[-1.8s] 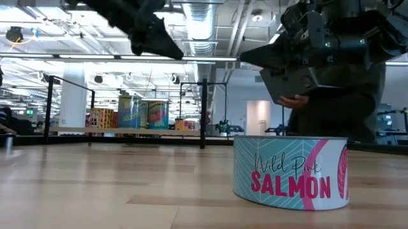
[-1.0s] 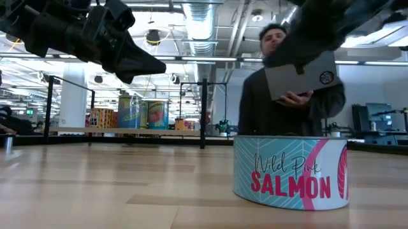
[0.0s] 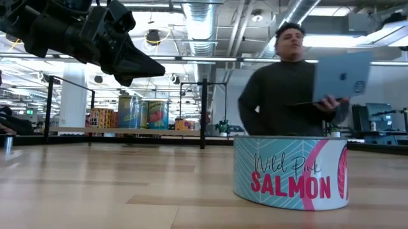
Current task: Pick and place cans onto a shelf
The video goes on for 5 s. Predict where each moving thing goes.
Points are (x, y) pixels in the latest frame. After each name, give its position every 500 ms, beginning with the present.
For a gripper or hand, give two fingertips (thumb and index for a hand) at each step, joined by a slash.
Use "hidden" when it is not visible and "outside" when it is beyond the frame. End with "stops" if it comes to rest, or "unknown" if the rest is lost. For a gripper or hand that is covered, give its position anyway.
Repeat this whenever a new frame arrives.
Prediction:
tall tomato can: hidden hidden hidden hidden hidden (196, 102) (187, 121) (193, 124) stops
robot's left gripper: (164, 72)/(164, 71) (162, 79)/(161, 78) (162, 79)/(161, 78) (162, 79)/(162, 78) (161, 74)/(160, 73) (140, 74)/(140, 74) (139, 83)/(139, 83) (138, 88)/(138, 88) (147, 68)/(147, 68) (168, 47)/(168, 46) (204, 62)/(202, 60)
robot's right gripper: outside outside outside outside (261, 52)/(261, 52) (213, 77)/(213, 77) (203, 95)/(203, 95) (214, 58)/(210, 58) (241, 66)/(241, 66) (274, 76)/(274, 76) (274, 76)/(274, 77)

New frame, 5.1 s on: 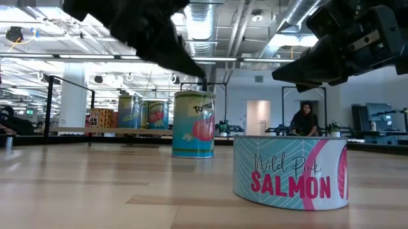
tall tomato can: (194, 125) (194, 125) (165, 92) (155, 105) (152, 112) stops
short salmon can: (291, 172) (291, 172) (291, 172) (291, 172) (291, 172) (291, 172) (291, 172) (291, 172) (291, 172) (281, 167) (246, 149)
robot's left gripper: (205, 76)/(203, 74) (197, 101)/(197, 102) (173, 70)/(173, 70) (164, 91)/(164, 91) (162, 98)/(162, 98) (163, 98)/(163, 99) (166, 92)/(167, 93) (186, 62)/(186, 62) (216, 44)/(215, 44) (267, 122)/(258, 124) (249, 146)/(248, 147)
robot's right gripper: (274, 75)/(274, 76) (273, 74)/(273, 75) (273, 75)/(273, 76) (273, 74)/(273, 75) (273, 75)/(273, 75) (273, 75)/(273, 75) (273, 74)/(273, 75) (270, 82)/(270, 82) (261, 73)/(261, 73) stops

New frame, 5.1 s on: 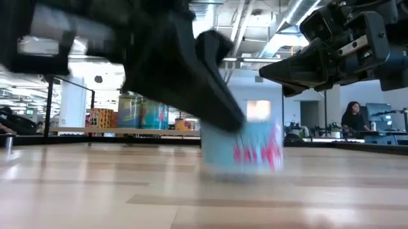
short salmon can: (242, 146) (201, 112) (177, 98) (180, 114) (180, 122) (182, 124) stops
robot's left gripper: (243, 131)/(242, 132) (194, 69)/(194, 69) (185, 106)/(185, 106) (187, 111)/(187, 111) (189, 116)/(189, 116) (190, 114)/(192, 115) (190, 108)/(190, 108) (179, 119)/(179, 119) (182, 127)/(182, 127) (183, 121)/(183, 121) (192, 98)/(192, 98)

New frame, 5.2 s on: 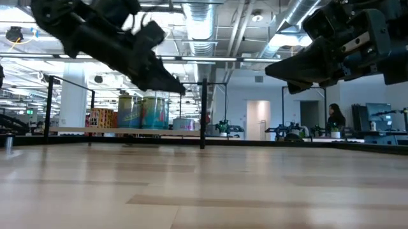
silver laptop: hidden hidden hidden hidden hidden (348, 65) (339, 64) (353, 69) (360, 78) (358, 86) (357, 94)
hand on the right: outside outside outside outside outside (340, 88)/(333, 91) (346, 85)/(332, 88) (363, 81)/(347, 87) (366, 85)/(353, 91) (365, 93)/(354, 98) (365, 100)/(355, 104)
robot's left gripper: (185, 92)/(185, 92) (154, 71)/(154, 71) (126, 57)/(126, 57) (110, 52)/(110, 52) (106, 50)/(106, 50) (106, 50)/(106, 50) (109, 59)/(109, 59) (105, 54)/(105, 54) stops
robot's right gripper: (267, 71)/(266, 71) (280, 71)/(279, 71) (297, 68)/(297, 68) (312, 66)/(312, 66) (317, 62)/(317, 62) (314, 67)/(313, 67) (311, 79)/(310, 79) (312, 72)/(311, 72) stops

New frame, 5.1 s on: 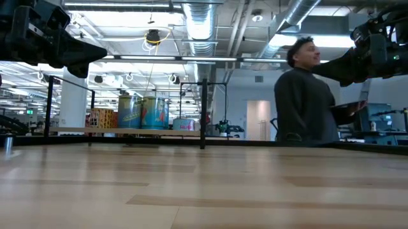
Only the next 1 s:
silver laptop: (357, 95) (379, 94) (395, 98)

